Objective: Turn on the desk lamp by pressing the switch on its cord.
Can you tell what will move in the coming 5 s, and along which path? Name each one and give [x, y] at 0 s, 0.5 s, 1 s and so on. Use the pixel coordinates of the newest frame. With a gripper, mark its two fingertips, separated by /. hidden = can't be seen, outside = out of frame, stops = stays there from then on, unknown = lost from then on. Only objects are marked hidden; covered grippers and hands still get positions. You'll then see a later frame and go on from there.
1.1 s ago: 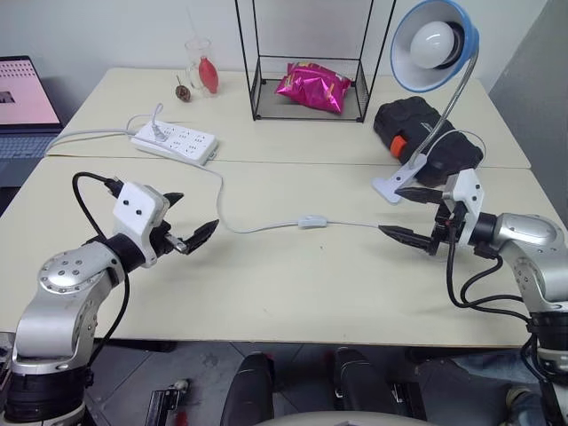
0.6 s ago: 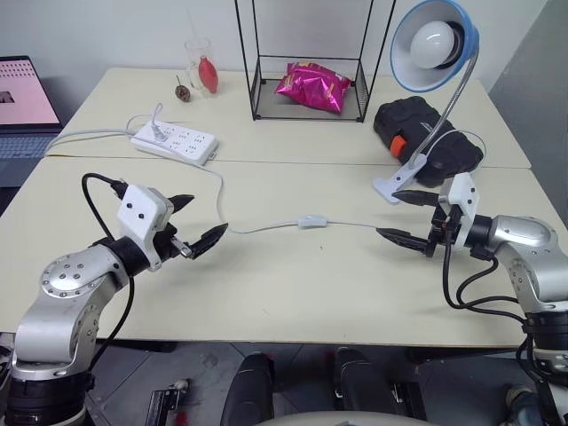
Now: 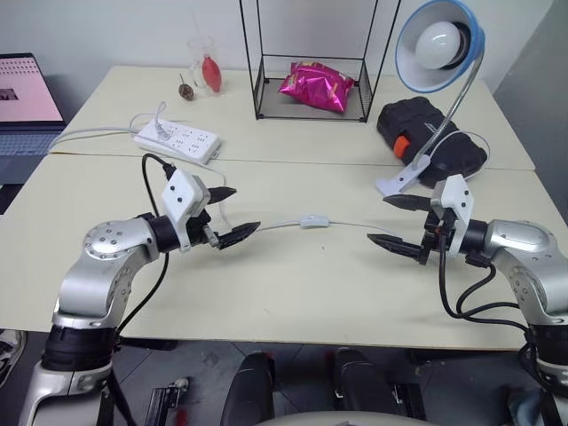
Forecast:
white inline cord switch: [314, 222] [313, 221] [313, 221] [315, 219] [316, 215] [314, 207] [315, 201] stops
left gripper: [237, 190]/[261, 223] [274, 198]/[292, 224] [303, 211]/[316, 233] [306, 214]/[314, 229] [307, 211]/[312, 225] [307, 204]/[314, 216] [308, 199]/[316, 211] [307, 197]/[316, 209] [306, 198]/[315, 210] stops
right gripper: [382, 199]/[367, 235] [380, 214]/[360, 249] [383, 228]/[360, 261] [377, 229]/[353, 255] [357, 229]/[331, 241] [334, 215]/[317, 218] [321, 199]/[313, 199] [314, 192]/[311, 191] [313, 195]/[310, 194] [313, 198]/[309, 198] [321, 207]/[312, 210]

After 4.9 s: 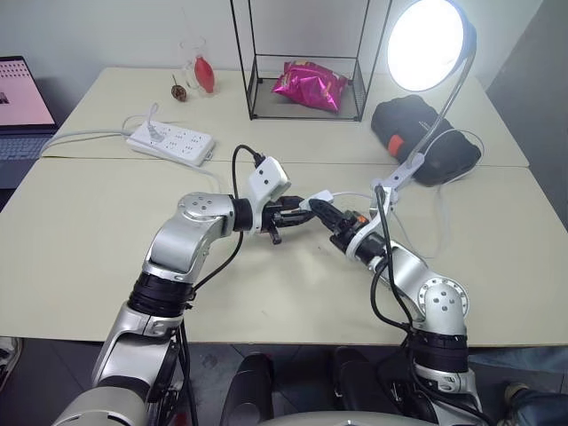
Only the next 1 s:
white inline cord switch: [317, 200] [311, 209] [308, 227]
left gripper: [307, 201]/[316, 212] [302, 207]/[309, 219] [300, 224]/[306, 237]
right gripper: [313, 201]/[309, 201] [351, 234]/[327, 248] [384, 201]/[366, 242]

